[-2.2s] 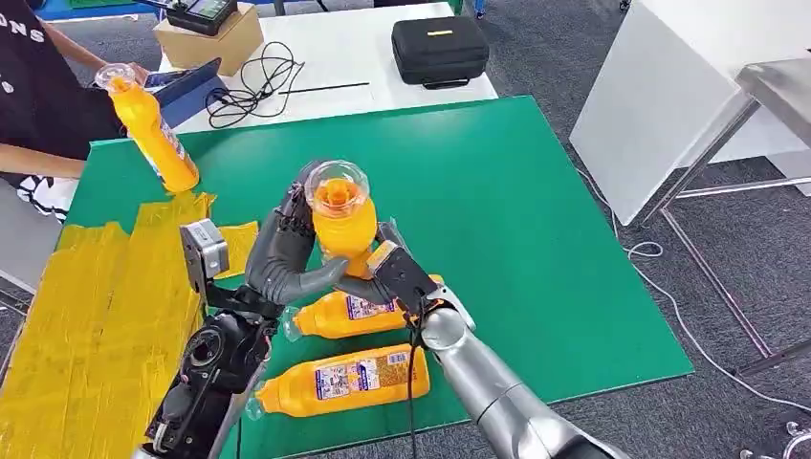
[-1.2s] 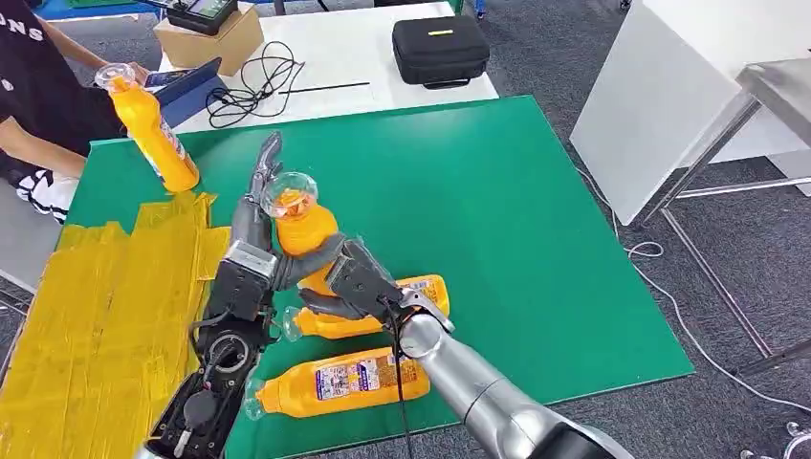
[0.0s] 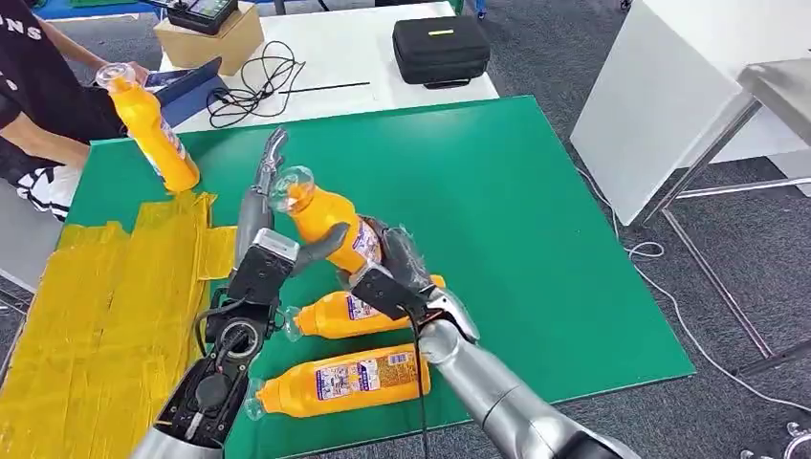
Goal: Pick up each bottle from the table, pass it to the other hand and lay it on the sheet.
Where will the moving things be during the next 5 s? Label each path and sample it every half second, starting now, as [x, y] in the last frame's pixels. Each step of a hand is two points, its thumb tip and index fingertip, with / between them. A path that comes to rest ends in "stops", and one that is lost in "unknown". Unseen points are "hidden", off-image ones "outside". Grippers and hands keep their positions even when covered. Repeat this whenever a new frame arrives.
orange bottle with clear cap: [329, 224] [326, 216] [318, 214] [319, 217] [312, 218] [296, 224] [289, 227] [286, 228] [268, 229] [215, 226] [152, 208]
left robot hand: [346, 226]/[283, 129] [317, 215]/[260, 130] [288, 210]/[240, 142] [291, 217]/[250, 149] [311, 232]/[278, 161] [319, 235]/[284, 165] [316, 233]/[292, 177] [313, 231]/[301, 192] [296, 229]/[276, 193] [242, 220]/[221, 186] [201, 235]/[189, 166]
right robot hand: [342, 273]/[361, 218] [342, 264]/[354, 201] [340, 262]/[347, 197] [342, 263]/[346, 198] [335, 262]/[340, 197] [321, 269]/[324, 202] [312, 271]/[314, 205] [306, 271]/[310, 205] [306, 273]/[312, 199] [324, 268]/[344, 174] [390, 267]/[408, 179]
human hand on the right: [137, 79]/[150, 75] [145, 72]/[160, 70] [151, 68]/[169, 66] [146, 72]/[166, 67] stops

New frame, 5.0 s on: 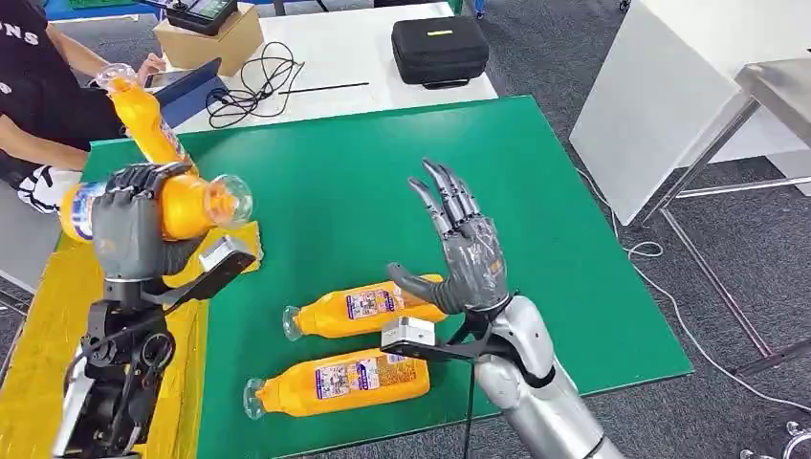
orange bottle with clear cap: [152, 208] [157, 210] [160, 239] [167, 240] [172, 218] [176, 196] [177, 191] [149, 203] [83, 166] [63, 148] [78, 141]
left robot hand: [200, 236]/[188, 166] [205, 230]/[206, 175] [196, 252]/[199, 203] [199, 253]/[189, 201] [210, 233]/[180, 171] [222, 212]/[170, 140] [237, 217]/[182, 144] [247, 221]/[193, 148] stops
right robot hand: [389, 268]/[408, 180] [401, 256]/[409, 166] [405, 246]/[415, 154] [406, 245]/[411, 158] [411, 262]/[407, 184] [416, 278]/[404, 211] [417, 297]/[410, 242] [408, 307]/[403, 255] [393, 310]/[388, 260] [381, 316]/[378, 270] [377, 319]/[376, 273]
human hand on the left: outside outside outside outside outside [54, 109]/[66, 115] [115, 179]/[129, 188] [102, 181]/[109, 219] [81, 172]/[107, 200] [80, 170]/[116, 192] [85, 166]/[118, 189]

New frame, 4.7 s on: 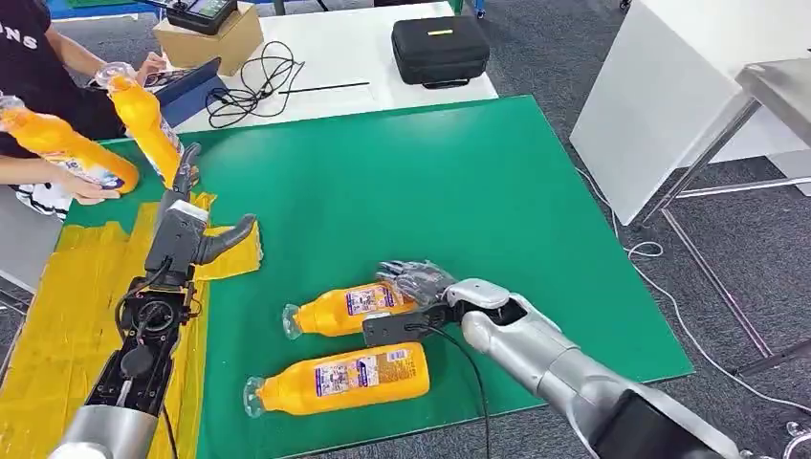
orange bottle with clear cap: [70, 150] [84, 136] [87, 134] [88, 132] [87, 132] [86, 132] [86, 132] stops
orange bottle with clear cap: [365, 306] [362, 298] [367, 283] [382, 248] [400, 221] [398, 204] [366, 185] [335, 195] [348, 193] [342, 197] [318, 208]
left robot hand: [252, 217]/[198, 145] [251, 217]/[196, 145] [255, 220]/[201, 148] [258, 227]/[204, 157] [261, 230]/[207, 163] [292, 236]/[255, 171] [340, 243]/[321, 185] [319, 233]/[294, 181] [297, 228]/[256, 153] stops
right robot hand: [378, 320]/[376, 275] [376, 318]/[376, 271] [384, 311]/[387, 261] [403, 287]/[411, 231] [422, 272]/[435, 209] [416, 261]/[435, 193] [380, 243]/[407, 175] [360, 254]/[374, 181] [369, 250]/[385, 180] [364, 251]/[379, 183] [344, 261]/[354, 192]
human hand on the left: [84, 171]/[120, 194] [86, 162]/[117, 186] [86, 160]/[116, 184] [86, 160]/[114, 182] [86, 160]/[114, 181] [86, 160]/[114, 182] [86, 158]/[113, 181] [87, 157]/[114, 179] stops

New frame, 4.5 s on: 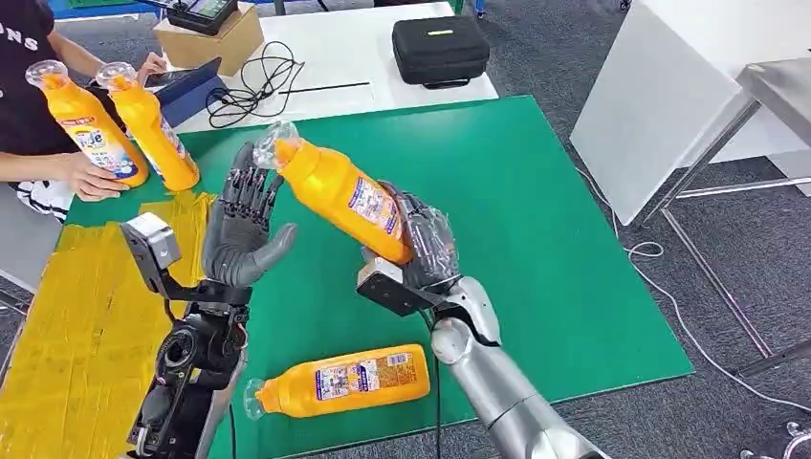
orange bottle with clear cap: [342, 197] [318, 208] [293, 219] [269, 231] [232, 225] [196, 219] [160, 213] [192, 198] [172, 208] [155, 240] [162, 242]
left robot hand: [294, 227]/[250, 145] [292, 229]/[251, 150] [291, 231]/[252, 155] [289, 233]/[253, 160] [254, 240]/[227, 162] [220, 247]/[200, 164] [185, 254]/[174, 166] [231, 238]/[252, 179] [222, 238]/[239, 188] [201, 259]/[212, 216] [209, 266]/[212, 221]
right robot hand: [364, 251]/[379, 183] [344, 261]/[354, 192] [324, 271]/[329, 201] [304, 282]/[304, 210] [344, 292]/[362, 216] [384, 302]/[421, 221] [423, 312]/[479, 226] [444, 306]/[498, 217] [449, 302]/[504, 217] [448, 295]/[504, 212] [446, 293]/[502, 210]

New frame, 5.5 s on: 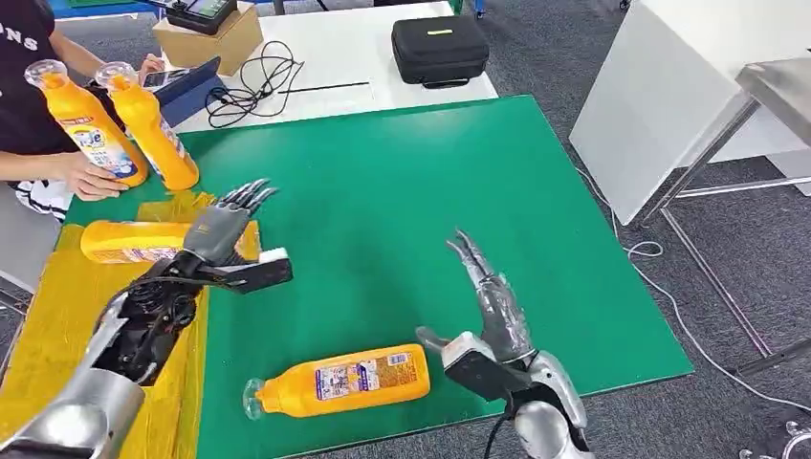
orange bottle with clear cap: [162, 242] [162, 242] [162, 242] [162, 242] [162, 242] [162, 242] [162, 243] [151, 246] [96, 250] [15, 181] [49, 137]
orange bottle with clear cap: [342, 382] [342, 382] [342, 382] [337, 383] [319, 387] [297, 387] [288, 384] stops
left robot hand: [253, 262]/[278, 189] [272, 254]/[256, 166] [278, 253]/[239, 160] [271, 251]/[219, 155] [264, 243]/[197, 142] [265, 238]/[194, 139] [263, 241]/[191, 143] [258, 245]/[183, 148] [258, 244]/[182, 148] [256, 233]/[177, 138] [253, 223]/[175, 131]
right robot hand: [418, 331]/[447, 242] [397, 372]/[395, 281] [391, 396]/[371, 307] [386, 401]/[363, 326] [367, 400]/[355, 338] [354, 403]/[342, 335] [353, 390]/[331, 315] [346, 376]/[318, 295] [314, 388]/[279, 311] [275, 404]/[239, 336] [269, 417]/[238, 370]
human hand on the left: [90, 157]/[115, 175] [90, 156]/[117, 174] [90, 156]/[117, 174] [90, 156]/[116, 174] [90, 156]/[115, 174] [88, 156]/[114, 176] [93, 186]/[119, 191] [102, 225]/[106, 227] [67, 208]/[44, 244] [42, 157]/[51, 195] [51, 169]/[82, 194]

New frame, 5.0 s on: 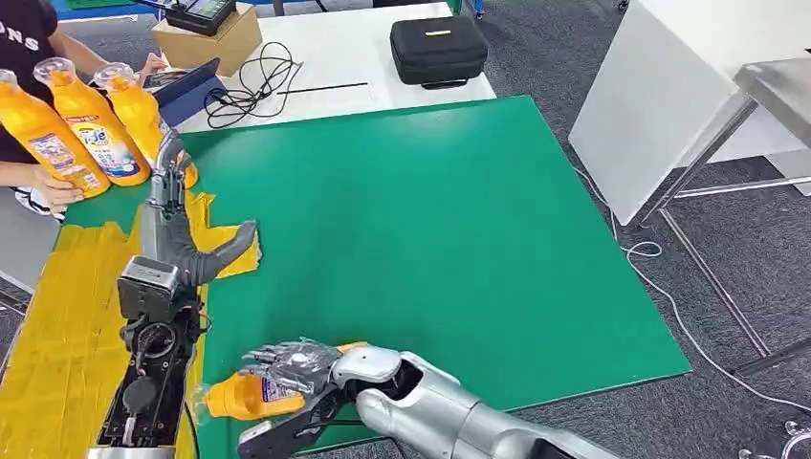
orange bottle with clear cap: [288, 383] [287, 381] [294, 374] [330, 364] [346, 350] [351, 344] [349, 344] [372, 315] [411, 269] [449, 222] [469, 199]
left robot hand: [253, 223]/[175, 131] [252, 221]/[175, 130] [242, 224]/[163, 136] [234, 236]/[156, 153] [234, 243]/[155, 162] [237, 245]/[159, 164] [239, 242]/[162, 160] [246, 242]/[179, 161] [257, 246]/[205, 167] [268, 250]/[230, 173] [276, 250]/[247, 175]
right robot hand: [269, 417]/[238, 370] [271, 415]/[241, 369] [287, 403]/[255, 358] [337, 394]/[310, 331] [375, 375]/[356, 301] [391, 367]/[379, 291] [394, 365]/[383, 300] [408, 343]/[408, 288] [431, 310]/[449, 258] [455, 277]/[490, 228] [465, 261]/[509, 213]
human hand on the left: [51, 169]/[82, 194] [55, 181]/[77, 204] [60, 190]/[78, 208] outside outside outside outside outside outside outside outside

